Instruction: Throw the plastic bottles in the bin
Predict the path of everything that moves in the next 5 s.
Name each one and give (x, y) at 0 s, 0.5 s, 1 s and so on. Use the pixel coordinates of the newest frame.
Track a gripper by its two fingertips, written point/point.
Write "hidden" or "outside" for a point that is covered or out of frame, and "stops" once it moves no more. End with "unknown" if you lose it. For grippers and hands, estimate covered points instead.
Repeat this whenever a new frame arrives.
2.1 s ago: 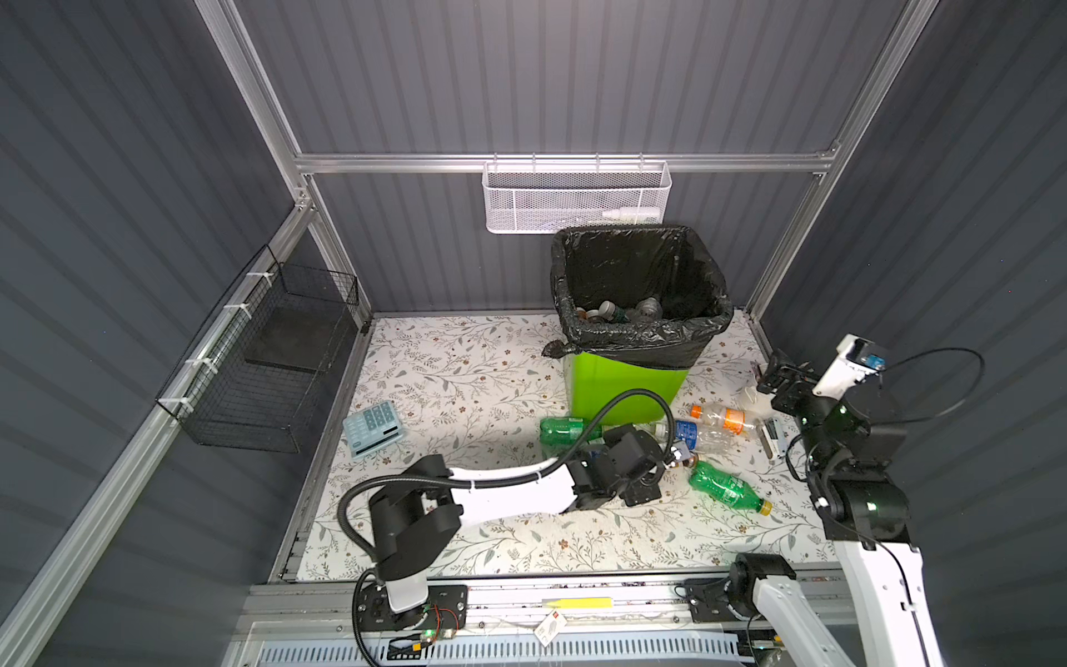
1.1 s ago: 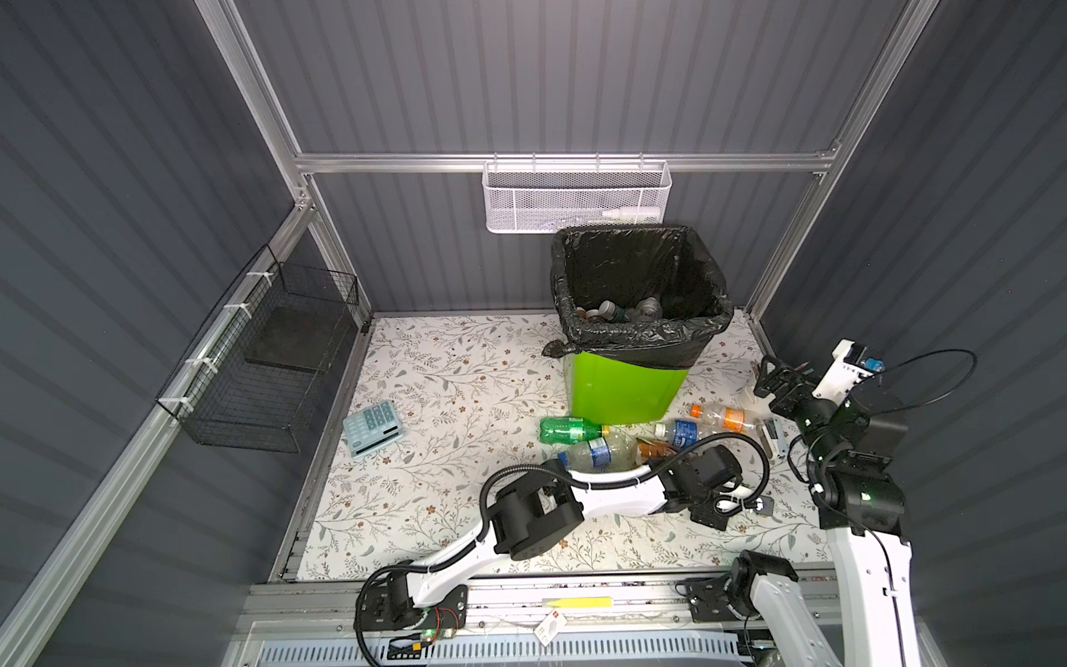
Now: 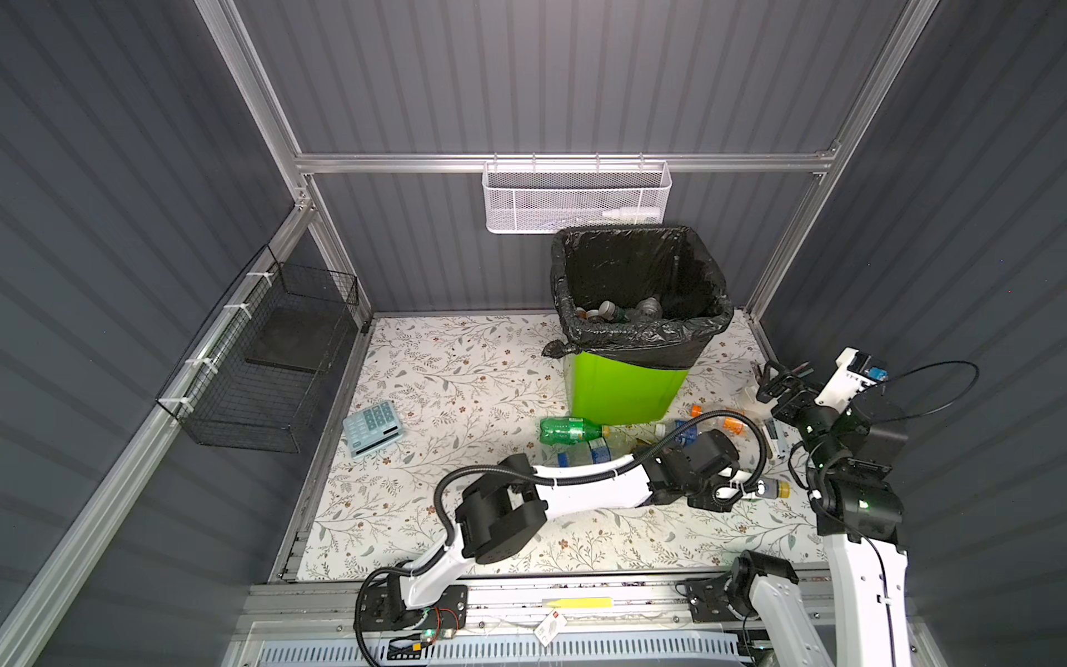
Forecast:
green bottle with yellow cap: (744, 487) (679, 362) (637, 288) (630, 291) (610, 293) stops
clear bottle with blue cap: (594, 452) (594, 452) (594, 452) (594, 452) (594, 452) (594, 452) (594, 452) (594, 452) (640, 399) (697, 333) (755, 267)
robot's left gripper: (734, 470)/(734, 499) (699, 382)/(710, 414) (560, 234)/(608, 265) (611, 240)/(654, 273) (506, 210)/(573, 234) (455, 309)/(505, 313) (436, 384)/(479, 377) (440, 390)/(482, 383) (440, 391)/(482, 384) (441, 391)/(483, 385) (449, 389)/(491, 386)
robot's right gripper: (769, 363)/(814, 383) (777, 358)/(821, 379) (776, 355)/(819, 377) (772, 361)/(816, 380) (765, 364)/(807, 383) (694, 385)/(738, 380) (606, 457)/(632, 420) (592, 473)/(603, 435) (591, 479)/(596, 453) (581, 432)/(591, 406) (714, 282)/(766, 250)

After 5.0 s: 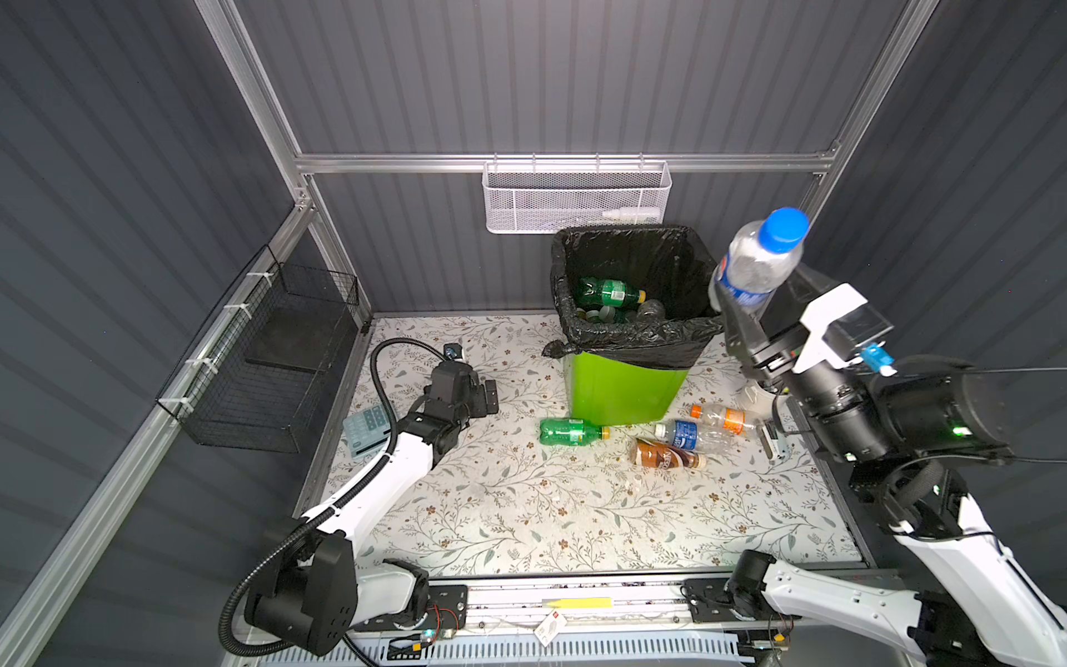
clear bottle with blue cap: (755, 267) (689, 289) (622, 311) (609, 315) stops
brown coffee bottle: (665, 454) (665, 454) (665, 454) (665, 454) (665, 454) (665, 454) hidden (683, 435) (575, 284) (585, 263) (625, 276)
green bottle with yellow cap: (572, 430) (573, 439) (575, 448) (574, 454) (573, 459) stops
robot's left gripper: (449, 389)/(491, 386) (454, 387)/(497, 387) (513, 389)/(555, 411) (634, 425)/(652, 469) (658, 444)/(664, 488) (658, 444)/(660, 482) (660, 456)/(660, 483) (670, 427)/(673, 455) (570, 276)/(603, 302) (606, 186)/(654, 220) (552, 222)/(609, 254)
robot's right gripper: (714, 282)/(766, 250) (635, 273)/(680, 256) (756, 273)/(823, 272) (755, 324)/(813, 334) (759, 335)/(815, 348) (761, 340)/(816, 354) (761, 344)/(815, 358) (767, 345)/(822, 361) (782, 350)/(839, 369) (776, 353)/(829, 373) (779, 361)/(832, 381)

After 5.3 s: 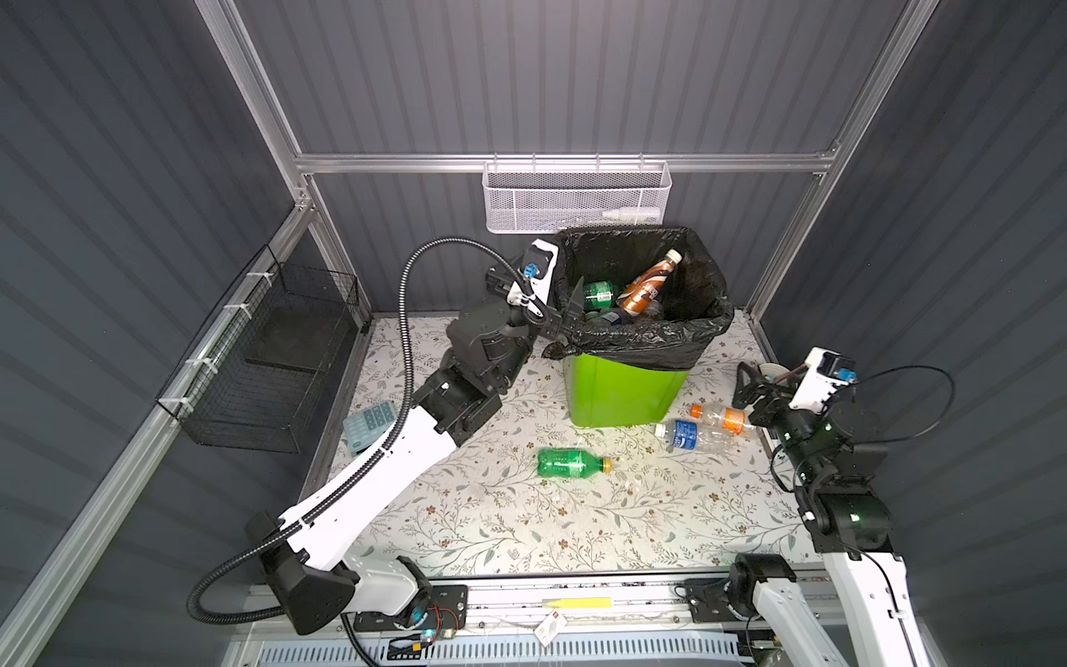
green bottle with yellow cap: (572, 464) (572, 464) (572, 465) (574, 474) (572, 421) (790, 287) (710, 227) (667, 312) stops
robot's left gripper: (522, 256)/(578, 278) (449, 321)/(498, 322) (425, 380)/(469, 372) (427, 384)/(471, 375) (426, 383)/(470, 374) (430, 385)/(473, 376) (435, 384)/(478, 375) (445, 377)/(488, 374) (502, 378)/(546, 393) (610, 415)/(641, 453) (683, 433)/(687, 476)
robot's right gripper: (739, 364)/(786, 375) (594, 426)/(630, 399) (545, 478)/(562, 438) (556, 490)/(563, 459) (551, 437)/(559, 415) (743, 287)/(788, 257) (674, 231)/(717, 208) (690, 255)/(750, 238) (737, 335)/(792, 342) (757, 391)/(808, 413) (772, 395)/(822, 420)

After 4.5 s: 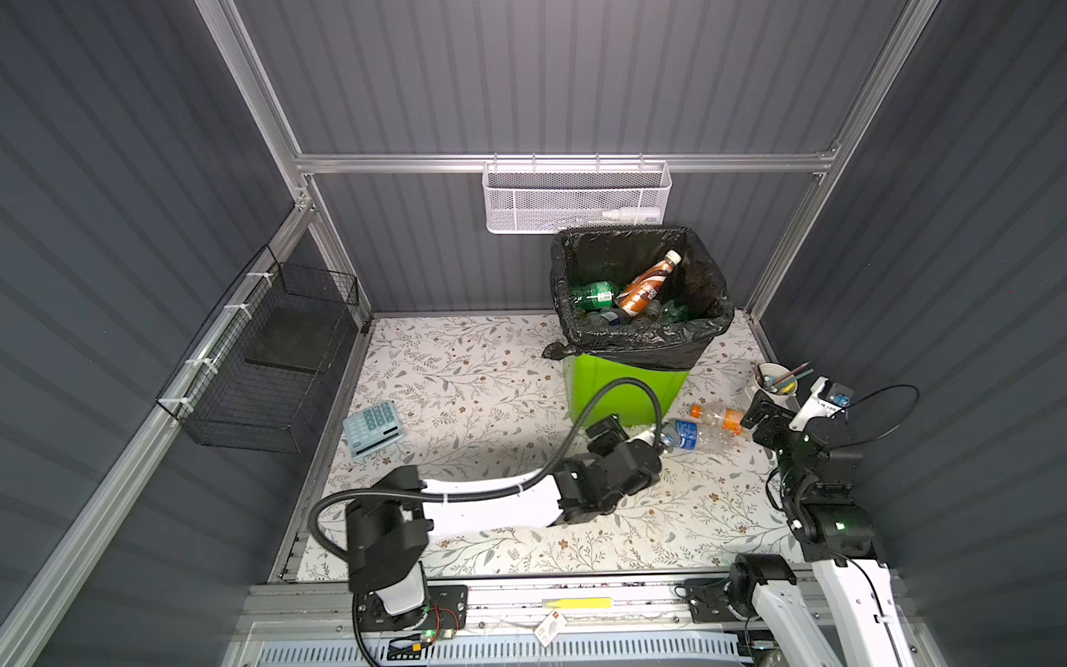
blue-label bottle with white cap: (694, 435) (694, 435) (694, 435) (694, 435) hidden hidden hidden hidden hidden hidden (714, 385)
robot's left gripper: (618, 417)/(647, 456) (685, 434)/(688, 477) (695, 428)/(690, 468) (697, 427)/(692, 468) (700, 435)/(697, 468) (702, 445)/(701, 462) (690, 457)/(688, 477) (707, 419)/(708, 463) (695, 429)/(695, 466) (683, 452)/(682, 476) (695, 370)/(705, 401)

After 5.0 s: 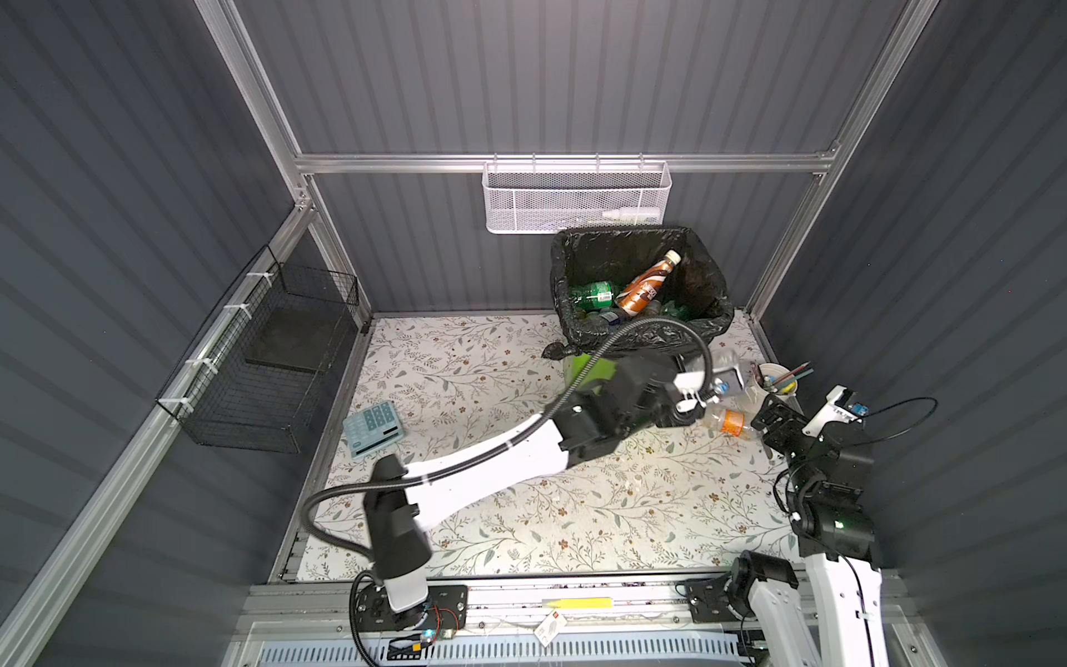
blue-label bottle with white cap: (714, 385) (567, 208) (610, 287) (611, 307) stops
robot's left gripper: (693, 357)/(705, 389) (557, 189)/(607, 221) (626, 251)/(665, 282) (547, 223)/(607, 252) (528, 288)/(579, 310) (504, 328)/(551, 348) (500, 339)/(547, 357) (499, 340)/(545, 358) (499, 341)/(545, 358) stops
robot's right gripper: (769, 396)/(814, 422) (769, 390)/(812, 417) (770, 395)/(814, 421) (762, 403)/(797, 434) (748, 415)/(774, 453) (743, 414)/(762, 454) (738, 417)/(754, 454) (734, 409)/(751, 445) (725, 412)/(742, 440) (716, 408)/(736, 434) (716, 402)/(733, 432)

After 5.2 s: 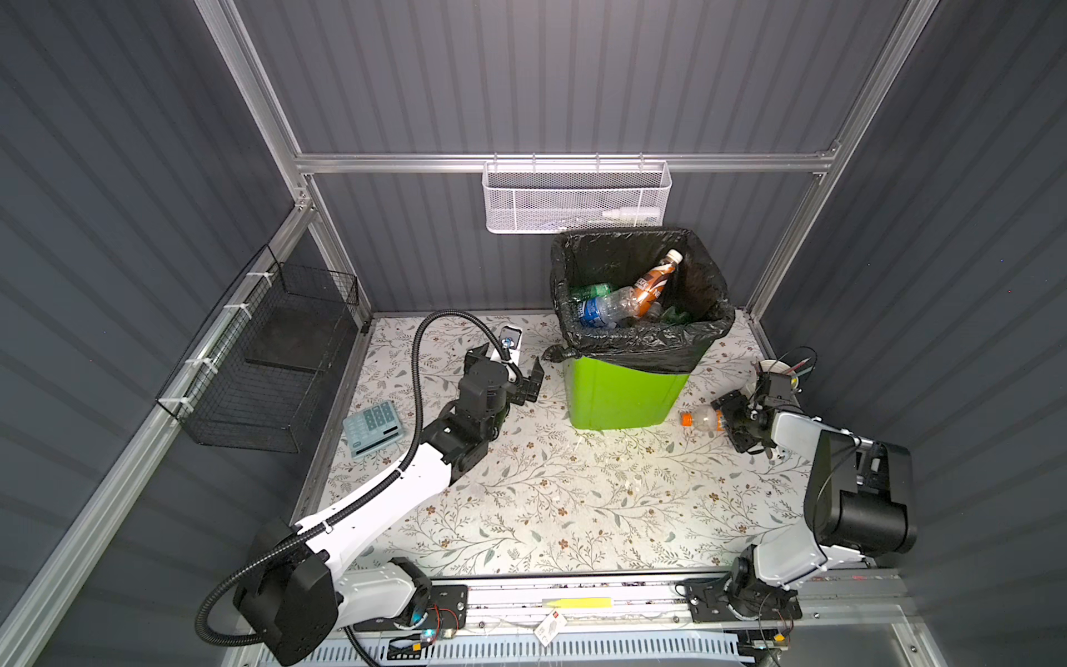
clear bottle with orange cap: (714, 420) (723, 427) (766, 375) (875, 243) (679, 215) (580, 290) stops
robot's left gripper: (489, 346)/(535, 359) (487, 348)/(533, 361) (489, 355)/(533, 365) (489, 375)/(531, 382) (491, 377)/(532, 384) (491, 382)/(532, 389) (476, 390)/(517, 394) (448, 395)/(491, 392) (410, 405)/(453, 395) (385, 418)/(428, 404) (386, 423)/(427, 410)
robot's right gripper: (713, 404)/(729, 434) (715, 421)/(726, 437) (734, 361)/(749, 375) (929, 202)/(963, 218) (644, 208)/(674, 216) (766, 218)/(814, 227) (721, 350)/(769, 357) (712, 396)/(755, 405) (704, 399)/(746, 407) (695, 391)/(735, 395) (693, 392)/(733, 396)

